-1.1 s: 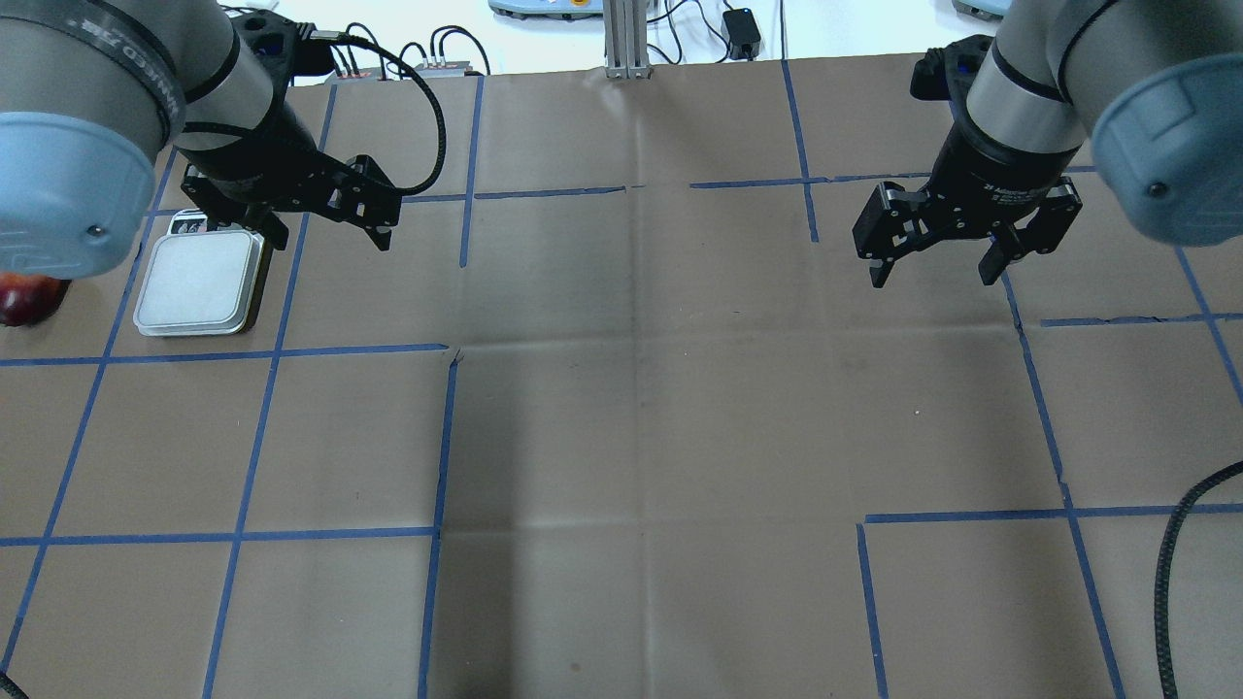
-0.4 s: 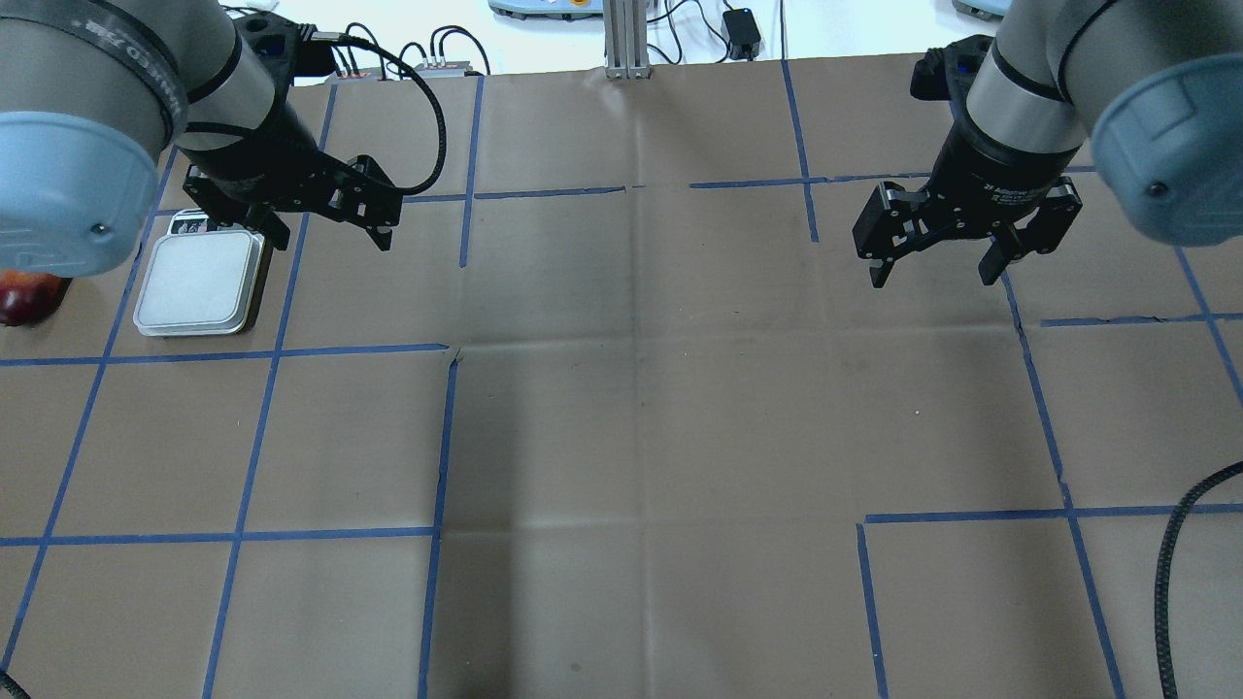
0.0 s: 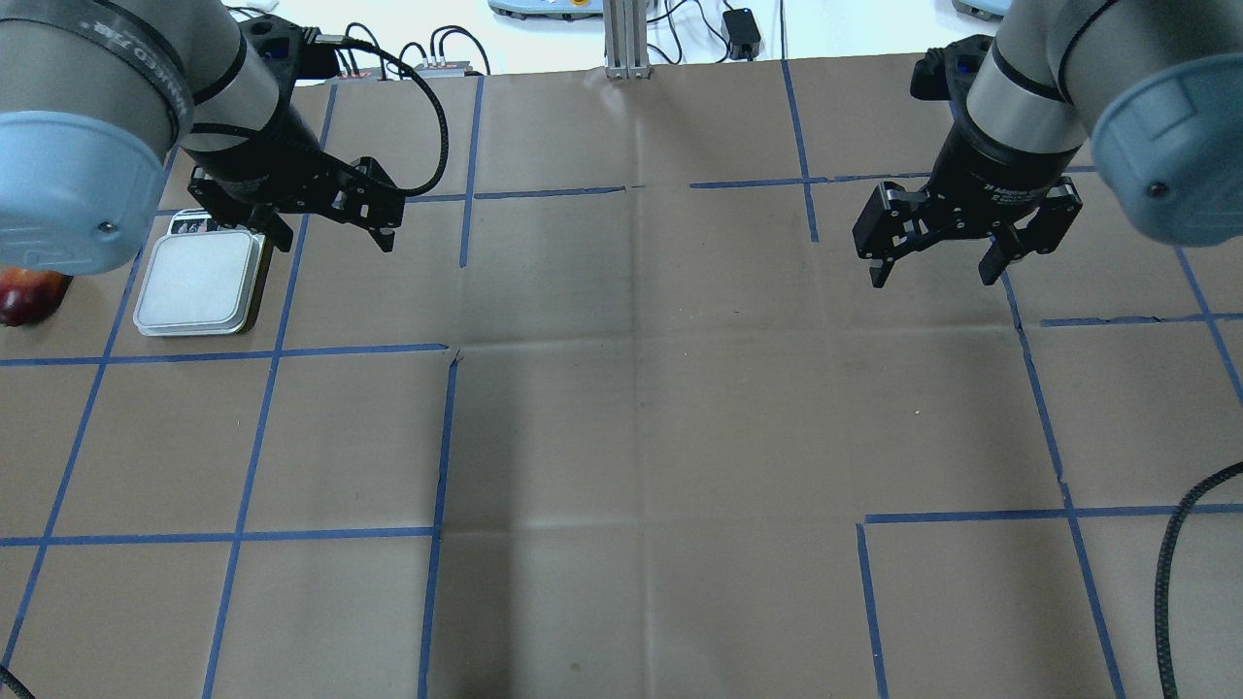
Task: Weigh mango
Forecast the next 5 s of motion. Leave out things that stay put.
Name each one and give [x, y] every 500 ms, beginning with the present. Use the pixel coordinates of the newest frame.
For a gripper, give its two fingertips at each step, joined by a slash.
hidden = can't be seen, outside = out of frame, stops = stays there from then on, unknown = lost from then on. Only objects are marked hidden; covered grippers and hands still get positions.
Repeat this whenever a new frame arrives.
red-yellow mango: [31, 285] [31, 285] [31, 285] [31, 285] [31, 285] [31, 285] [31, 285] [31, 285] [31, 285] [55, 264] [168, 262]
robot's left gripper: [293, 244]/[386, 244] [295, 245]/[387, 246] [277, 251]/[367, 249] [123, 275]/[206, 262] outside/[68, 270] outside/[14, 267] outside/[25, 268] outside/[44, 280] [1, 275]/[40, 275] [62, 256]/[102, 257] [152, 264]/[191, 264]

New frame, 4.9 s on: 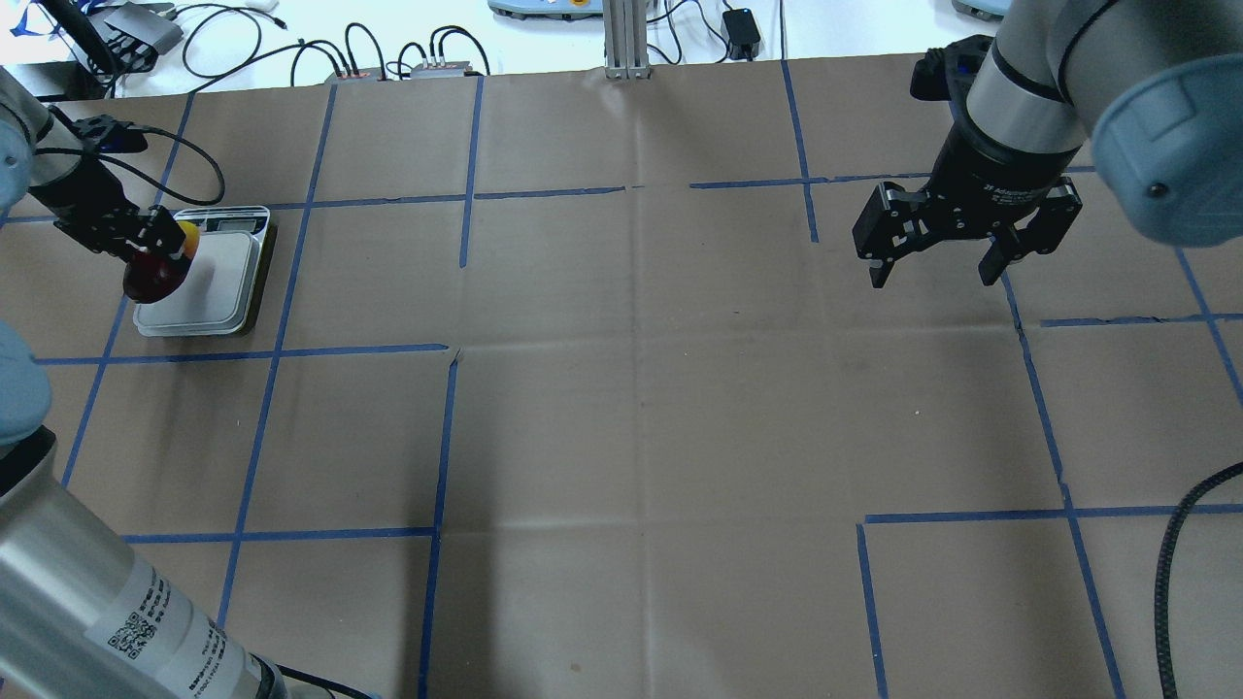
robot's left gripper: [135, 262]/[175, 262] [163, 263]/[202, 264] [155, 246]/[195, 249] [156, 251]/[198, 254] [134, 242]/[194, 246] [109, 198]/[180, 199] [215, 202]/[303, 191] [265, 254]/[362, 243] [269, 287]/[367, 274] stops

